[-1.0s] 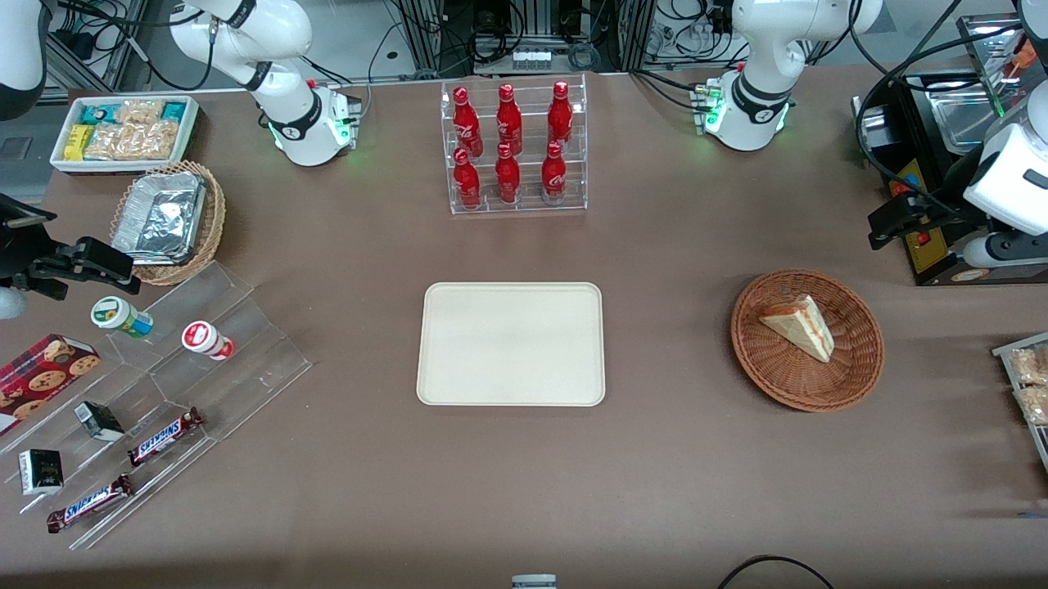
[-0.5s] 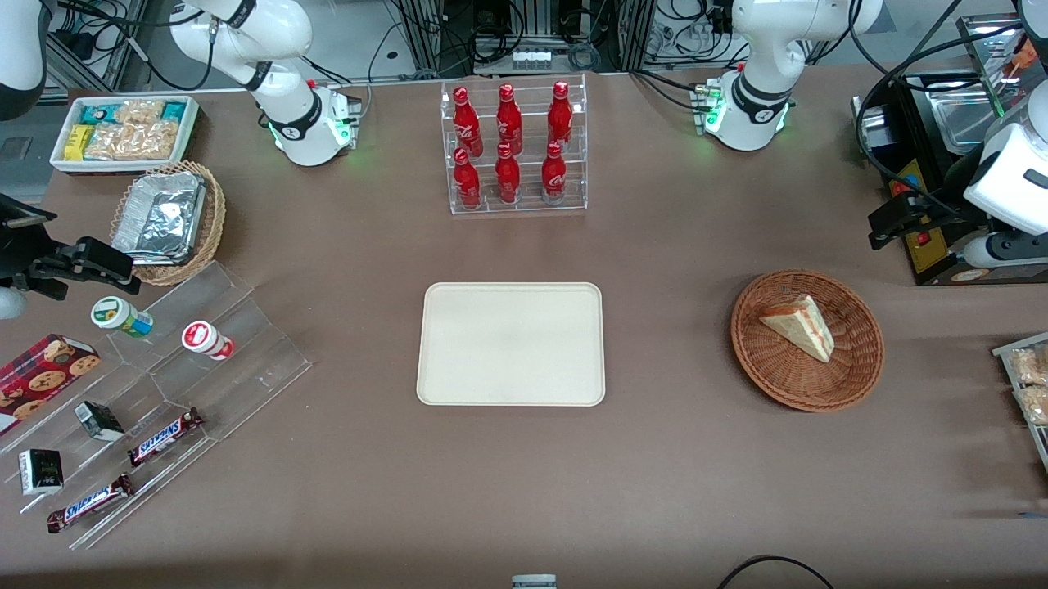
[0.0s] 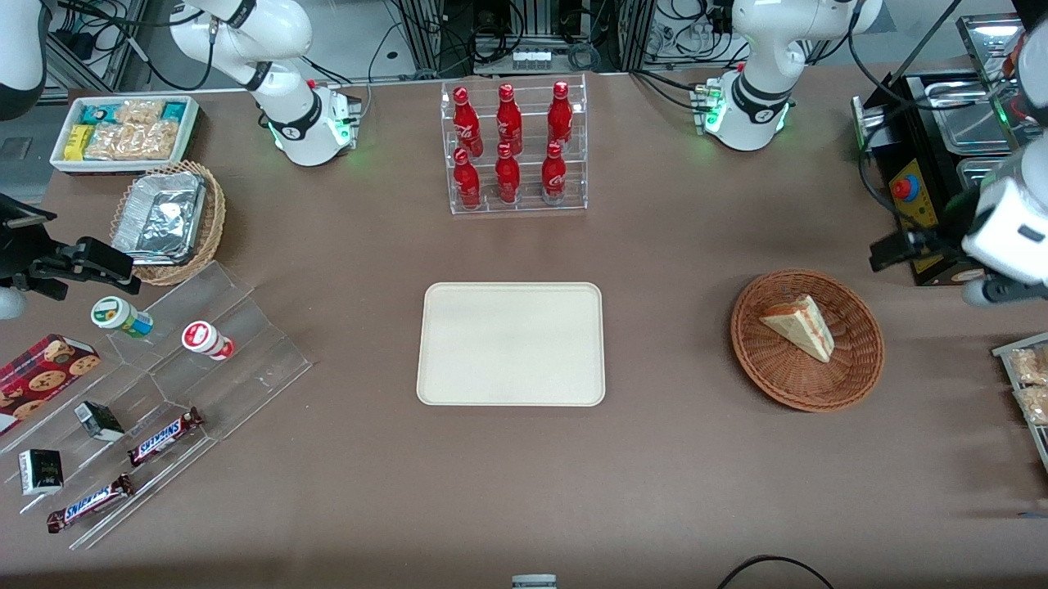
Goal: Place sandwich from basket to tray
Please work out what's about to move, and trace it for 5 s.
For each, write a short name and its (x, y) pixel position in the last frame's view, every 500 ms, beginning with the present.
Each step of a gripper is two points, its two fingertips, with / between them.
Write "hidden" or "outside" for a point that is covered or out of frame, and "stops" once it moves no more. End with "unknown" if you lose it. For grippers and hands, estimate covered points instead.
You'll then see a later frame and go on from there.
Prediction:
triangular sandwich: (801, 326) (801, 326) (801, 326) (801, 326) (801, 326) (801, 326) (752, 333) (666, 345) (604, 350) (574, 346) (562, 343)
gripper: (875, 265)/(940, 254) (850, 318)/(898, 293) (831, 339)/(866, 307) (804, 338)/(830, 306) (796, 341)/(815, 309) (794, 331)/(803, 316) (769, 326)/(776, 320) (660, 339)/(668, 335) (586, 330)/(594, 329) (571, 335)/(581, 335) (558, 335)/(572, 336)

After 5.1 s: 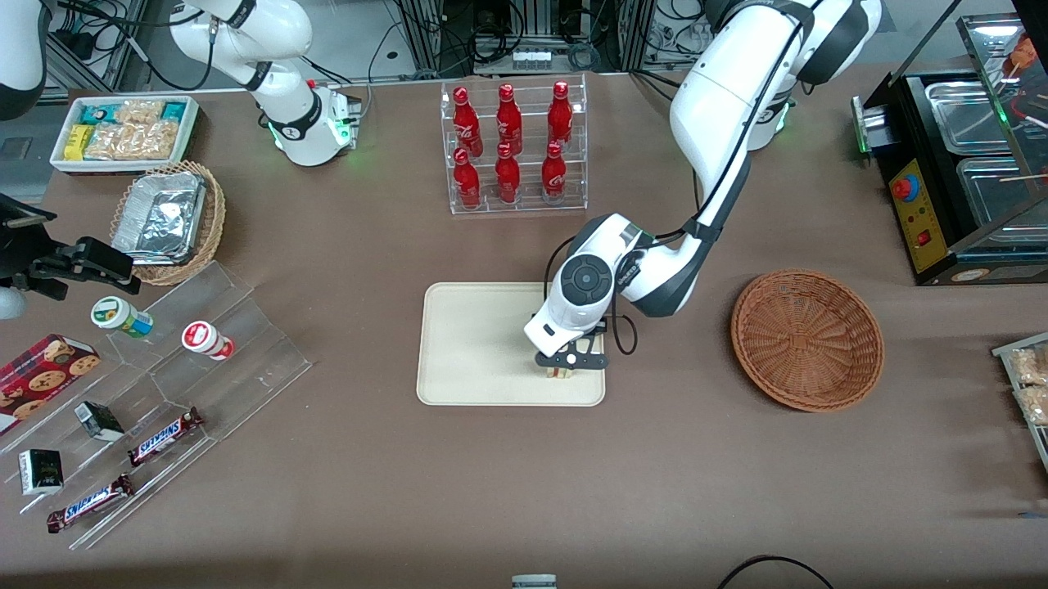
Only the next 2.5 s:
gripper: (554, 335)/(575, 336) (541, 340)/(585, 337) (631, 356)/(682, 343) (743, 323)/(801, 310) (829, 246)/(896, 243) (866, 217)/(936, 212)

